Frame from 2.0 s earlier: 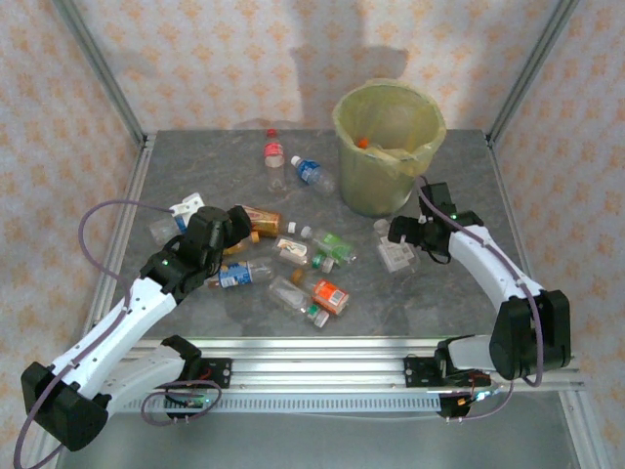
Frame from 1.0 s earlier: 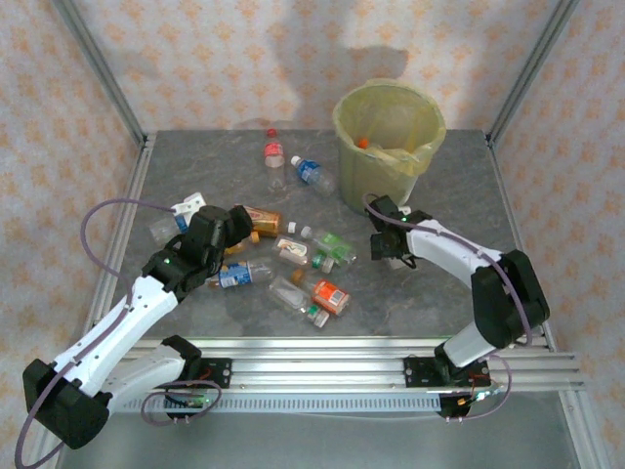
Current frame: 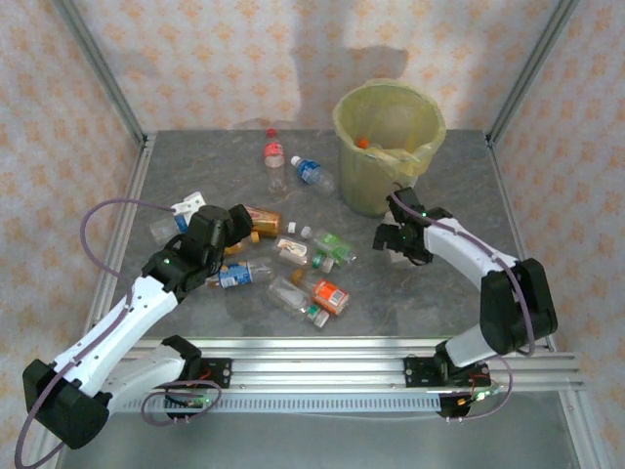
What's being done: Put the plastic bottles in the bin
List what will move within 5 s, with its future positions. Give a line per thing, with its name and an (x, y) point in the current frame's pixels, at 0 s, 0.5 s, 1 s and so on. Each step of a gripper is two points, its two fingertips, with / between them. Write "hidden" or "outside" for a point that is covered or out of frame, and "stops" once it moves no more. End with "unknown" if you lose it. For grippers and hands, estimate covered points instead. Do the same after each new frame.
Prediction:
clear flat bottle with white label: (398, 240) (394, 242) (389, 244) (399, 239) (413, 219) (435, 156) hidden hidden hidden hidden (383, 183)
bin with yellow liner: (386, 146) (386, 146) (386, 146) (386, 146) (386, 146) (386, 146) (386, 146) (386, 146) (387, 147) (388, 165) (389, 174)
robot's right gripper: (383, 244)/(417, 252) (380, 249)/(415, 259) (375, 242)/(409, 250) (378, 247)/(405, 254) (412, 225)/(437, 234) (418, 145)/(447, 155) (377, 94)/(404, 98) (369, 140)/(392, 140) (367, 176)/(390, 175) (378, 198)/(402, 197) (367, 190)/(402, 188)

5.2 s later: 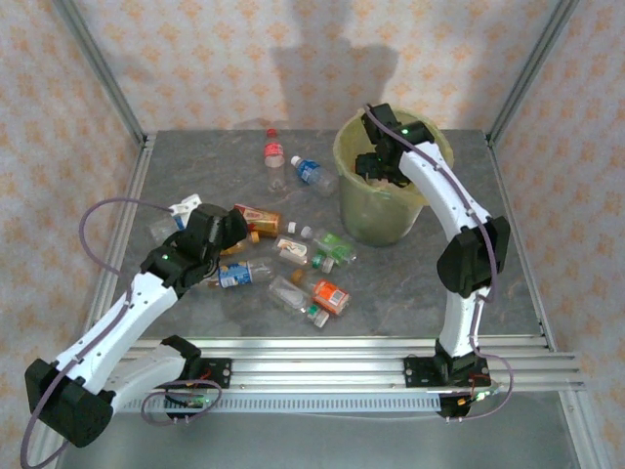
water bottle with blue cap and label: (239, 274) (239, 274) (239, 274) (239, 274) (239, 274) (239, 274) (239, 275) (256, 225) (272, 175) (300, 140) (344, 128)
robot's left gripper: (200, 235)/(234, 218) (190, 268)/(220, 244) (201, 296)/(219, 264) (210, 292)/(225, 260) (215, 284)/(226, 255) (215, 286)/(224, 258) (215, 284)/(221, 264) (216, 267)/(220, 247) (212, 198)/(219, 180) (284, 104)/(301, 94) (339, 84)/(360, 83)
robot's right gripper: (368, 177)/(404, 176) (385, 157)/(426, 160) (387, 160)/(429, 164) (391, 162)/(433, 168) (395, 162)/(436, 170) (396, 163)/(437, 172) (397, 163)/(438, 172) (397, 166)/(438, 174) (396, 162)/(437, 171) (394, 155)/(434, 163) (398, 154)/(438, 163)

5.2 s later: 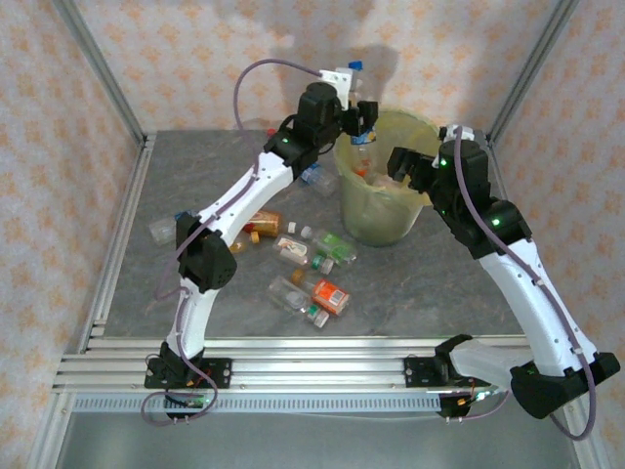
water bottle with blue cap and label: (361, 123) (367, 156) (374, 157) (381, 158) stops
plain clear bottle with green neck band: (297, 300) (297, 300) (297, 300) (297, 300) (297, 300) (297, 300) (297, 301) (297, 303) (296, 301) (295, 288) (309, 233)
robot's left gripper: (350, 98)/(371, 101) (353, 103)/(384, 115) (345, 104)/(378, 116) (258, 85)/(307, 81) (151, 177)/(188, 150) (111, 218)/(139, 181) (106, 226)/(132, 188) (106, 227)/(131, 189) (105, 227)/(130, 189) (105, 227)/(130, 189) (113, 227)/(139, 190)
robot's right gripper: (400, 153)/(440, 163) (408, 152)/(448, 166) (409, 155)/(449, 169) (366, 173)/(406, 173) (302, 227)/(337, 211) (276, 290)/(302, 267) (276, 304)/(298, 281) (281, 308)/(299, 286) (278, 309)/(292, 290) (279, 284)/(292, 269) (289, 206)/(308, 196)

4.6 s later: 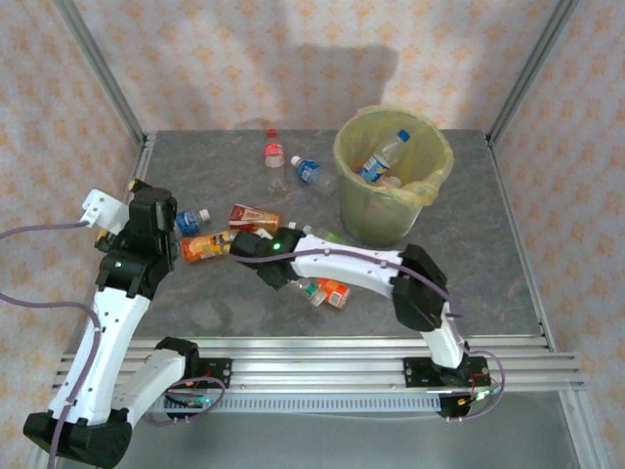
plain clear bottle with green neck band: (294, 279) (312, 222) (361, 159) (377, 149) (372, 166) (365, 175) hidden (364, 177) stops
robot's left gripper: (105, 228)/(130, 189) (118, 226)/(144, 190) (167, 212)/(200, 190) (247, 246)/(282, 246) (267, 257)/(302, 262) (268, 253)/(304, 257) (257, 249)/(293, 248) (212, 254)/(247, 239) (200, 261)/(234, 241) (197, 263)/(229, 242) (196, 264)/(229, 244)
robot's right gripper: (279, 274)/(292, 260) (292, 191)/(313, 181) (350, 105)/(375, 103) (370, 116)/(391, 116) (357, 150)/(376, 149) (356, 146)/(391, 147) (331, 178)/(366, 170) (322, 242)/(350, 228) (320, 284)/(346, 270) (315, 300)/(338, 286) (316, 308)/(336, 295)

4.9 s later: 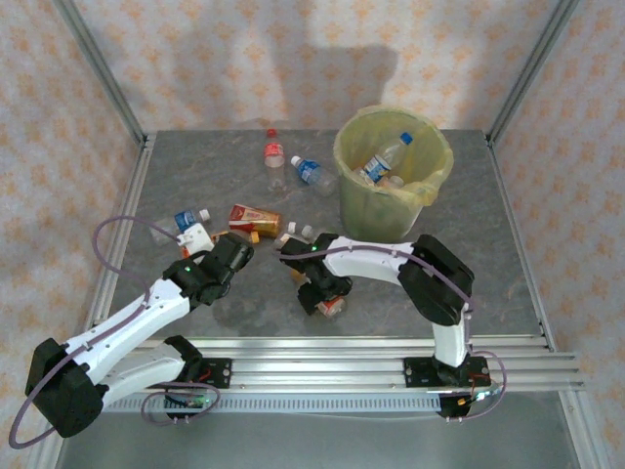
short bottle with orange label: (319, 293) (316, 270) (311, 232) (342, 196) (373, 160) (397, 137) (393, 161) (396, 170) (401, 179) hidden (405, 182)
robot's left gripper: (197, 264)/(229, 244) (196, 264)/(229, 244) (196, 264)/(228, 244) (199, 264)/(231, 244) (205, 257)/(239, 240) (210, 253)/(244, 237) (211, 252)/(245, 236) (211, 252)/(245, 236) (211, 250)/(245, 234) (207, 248)/(240, 229) (189, 257)/(219, 232)
robot's right gripper: (315, 308)/(337, 294) (313, 303)/(328, 292) (303, 249)/(322, 238) (337, 177)/(361, 173) (385, 134)/(410, 137) (386, 149)/(408, 153) (390, 171)/(411, 174) (390, 171)/(422, 177) (385, 154)/(426, 161) (330, 163)/(372, 156) (284, 206)/(317, 189)

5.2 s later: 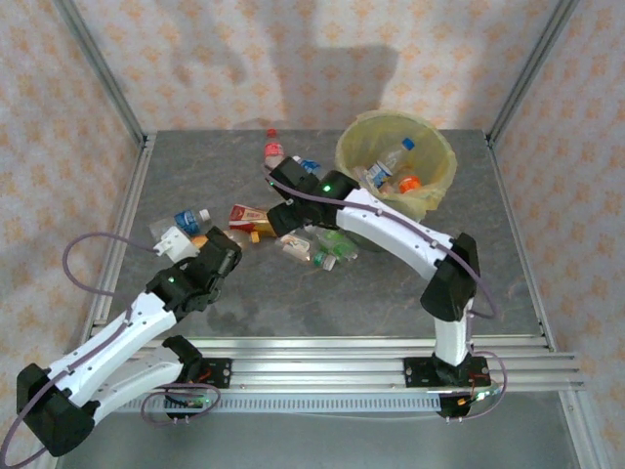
clear bottle with picture label and green neck band: (304, 250) (304, 250) (304, 251) (303, 253) (301, 259) (300, 257) (300, 238) (311, 204) (364, 149) (400, 137) (398, 149)
robot's left gripper: (182, 261)/(211, 234) (180, 261)/(208, 234) (180, 262)/(208, 234) (180, 263)/(208, 236) (181, 263)/(209, 236) (181, 264)/(210, 237) (183, 264)/(212, 237) (187, 260)/(217, 234) (190, 257)/(220, 233) (197, 253)/(228, 230) (198, 252)/(230, 230)
robot's right gripper: (281, 222)/(310, 206) (280, 243)/(305, 227) (279, 250)/(303, 233) (279, 253)/(301, 238) (282, 261)/(304, 247) (286, 262)/(301, 253) (279, 241)/(295, 232) (293, 194)/(312, 185) (348, 132)/(373, 127) (395, 115)/(420, 116) (391, 132)/(412, 133)

